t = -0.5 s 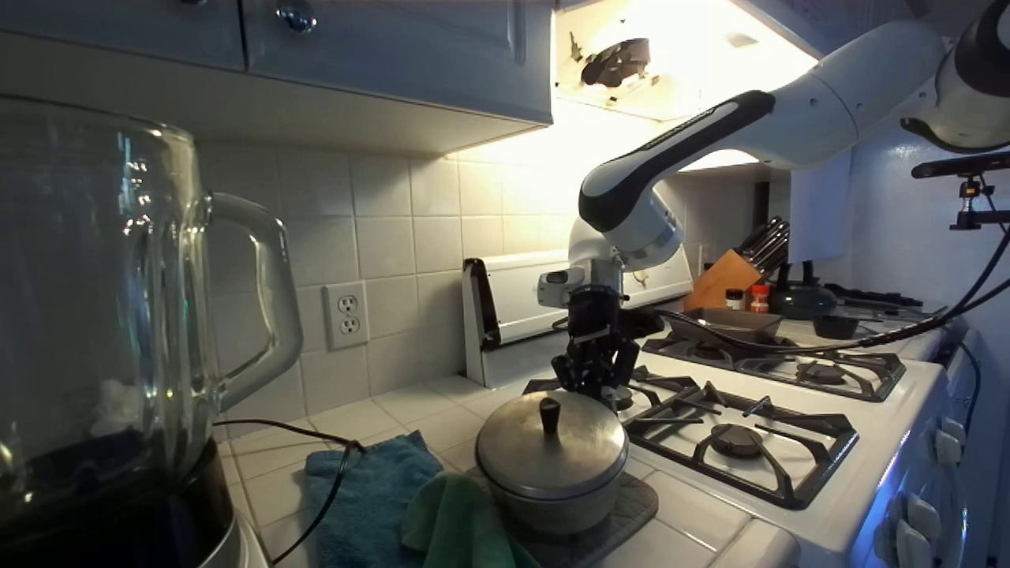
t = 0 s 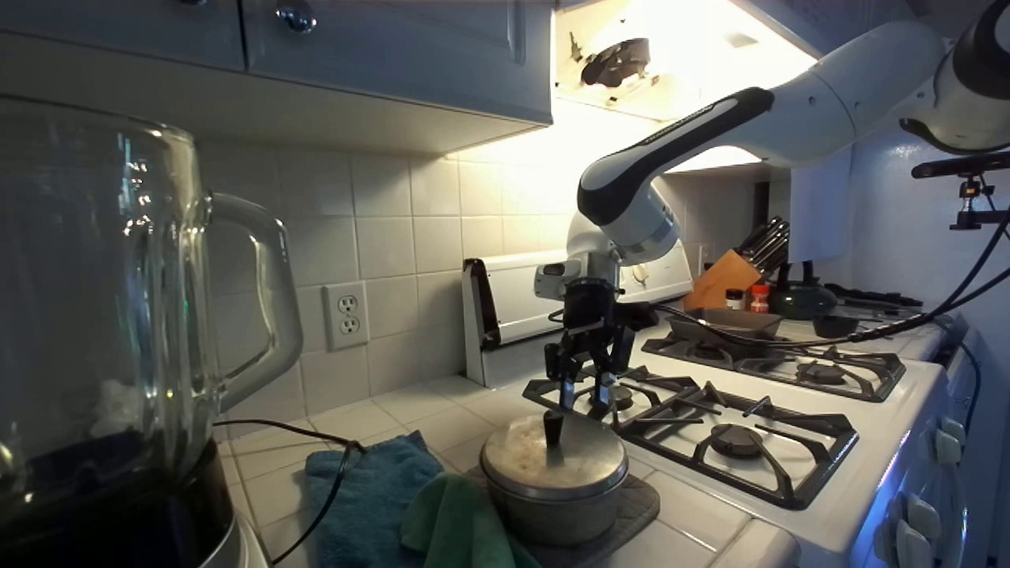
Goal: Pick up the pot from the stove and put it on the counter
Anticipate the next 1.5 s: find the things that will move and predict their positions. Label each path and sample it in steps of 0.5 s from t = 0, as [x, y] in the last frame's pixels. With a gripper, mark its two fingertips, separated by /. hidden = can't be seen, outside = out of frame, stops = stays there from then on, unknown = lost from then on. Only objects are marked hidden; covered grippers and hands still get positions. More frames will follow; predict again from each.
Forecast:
gripper: [571, 414]/[602, 409] [541, 372]/[588, 370] [548, 347]/[594, 351] [578, 334]/[628, 343]

